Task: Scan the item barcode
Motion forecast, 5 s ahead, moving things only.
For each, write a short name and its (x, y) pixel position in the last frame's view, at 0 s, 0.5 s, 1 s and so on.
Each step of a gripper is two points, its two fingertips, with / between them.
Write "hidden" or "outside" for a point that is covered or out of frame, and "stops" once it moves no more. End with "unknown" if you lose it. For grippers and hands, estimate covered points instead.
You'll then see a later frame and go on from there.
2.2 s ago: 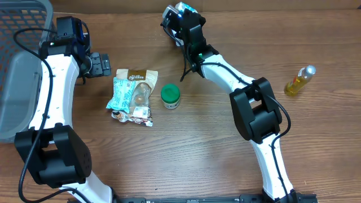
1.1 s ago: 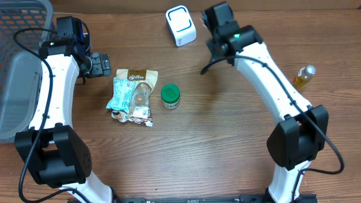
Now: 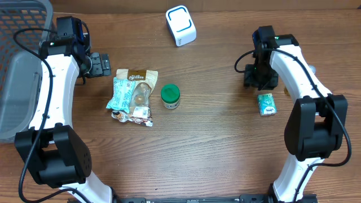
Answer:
jar with green lid: (170, 96) (170, 96) (170, 96) (170, 96) (171, 96) (175, 97) (183, 99) (191, 100) (196, 102) (199, 104) (200, 104)
robot's right gripper: (245, 86)/(258, 88) (196, 75)/(210, 77) (167, 78)/(185, 78) (159, 85)/(185, 84) (157, 93)/(181, 91) (166, 97)/(185, 95) (179, 101)/(200, 99) (180, 93)/(200, 92) (192, 98)/(212, 100) (188, 97)/(211, 99) (187, 100)/(213, 101)

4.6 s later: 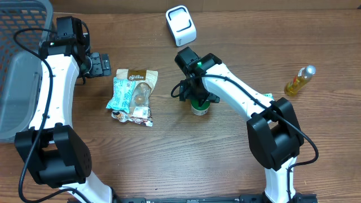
jar with green lid: (200, 104) (200, 104) (200, 104) (200, 104) (200, 104) (200, 104) (200, 104) (200, 104) (200, 104) (201, 110) (196, 122)
robot's right gripper: (188, 98)/(210, 99) (187, 100)/(213, 102) (187, 99)/(213, 102) (190, 100)/(216, 103) (191, 103)/(216, 106) (192, 103)/(215, 106) (192, 103)/(212, 106) (194, 104)/(209, 106) (194, 103)/(209, 105) (194, 108)/(209, 110) (193, 122)/(209, 126)

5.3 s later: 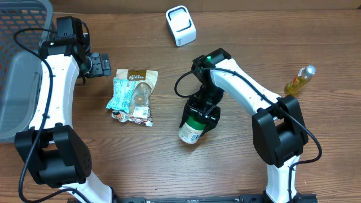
jar with green lid: (192, 129) (191, 133) (184, 131) (180, 129) (180, 128) (190, 121) (201, 96) (202, 64) hidden hidden hidden
robot's right gripper: (184, 128)/(200, 135) (182, 131)/(198, 139) (175, 129)/(190, 139) (171, 127)/(186, 138) (170, 126)/(184, 138) (185, 120)/(201, 125) (195, 99)/(210, 99) (190, 52)/(207, 50) (179, 4)/(197, 3) (174, 7)/(190, 6) (173, 4)/(188, 4)

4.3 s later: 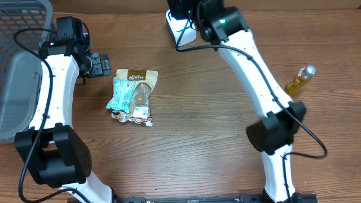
jar with green lid: hidden hidden hidden (178, 11) hidden hidden (250, 85) stops
robot's right gripper: outside (175, 12)/(190, 11) outside/(185, 0) (170, 2)/(183, 4) (189, 23)/(204, 23) (232, 66)/(248, 69) (244, 83)/(259, 86) (242, 82)/(265, 86) (220, 62)/(246, 66) (193, 69)/(218, 71) (193, 69)/(218, 70)

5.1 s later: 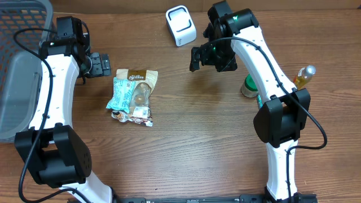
light teal flat packet: (121, 95) (121, 95) (121, 95) (121, 95) (121, 95) (122, 95) (126, 97) (139, 79) (138, 94) stops
brown and clear snack pouch: (135, 97) (135, 97) (135, 97) (135, 97) (135, 97) (135, 97) (139, 97) (142, 98) stops
robot's left gripper: (77, 75)/(106, 70) (77, 75)/(106, 70) (77, 75)/(106, 70) (76, 61)/(105, 56) (108, 86)/(120, 84) (108, 101)/(121, 100) (118, 105)/(118, 105) (132, 87)/(132, 87) (142, 87)/(142, 87) (124, 100)/(131, 99) (123, 104)/(134, 103)
robot's right gripper: (193, 69)/(218, 70) (193, 69)/(218, 70) (193, 69)/(218, 70) (193, 68)/(218, 69) (191, 66)/(216, 67) (192, 68)/(218, 69) (193, 68)/(218, 69) (185, 68)/(206, 72) (169, 72)/(184, 75) (167, 82)/(182, 85) (156, 87)/(170, 88)

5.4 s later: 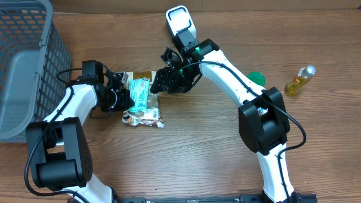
light teal flat packet: (138, 95) (142, 96) (144, 97) (143, 99) (146, 99) (147, 99) (147, 99) (147, 99) (146, 98) stops
robot's left gripper: (132, 104)/(132, 104) (138, 101)/(138, 101) (134, 105)/(141, 103) (129, 105)/(139, 104) (135, 106)/(144, 106) (137, 106)/(145, 105) (139, 105)/(147, 104) (141, 107)/(146, 107) (141, 107)/(143, 107) stops
robot's right gripper: (154, 91)/(168, 92) (155, 88)/(169, 90) (155, 88)/(169, 89) (155, 85)/(169, 86) (151, 88)/(164, 88) (148, 97)/(159, 97) (148, 98)/(157, 97) (144, 93)/(159, 92) (145, 89)/(158, 88) (145, 90)/(156, 90) (146, 92)/(154, 91)

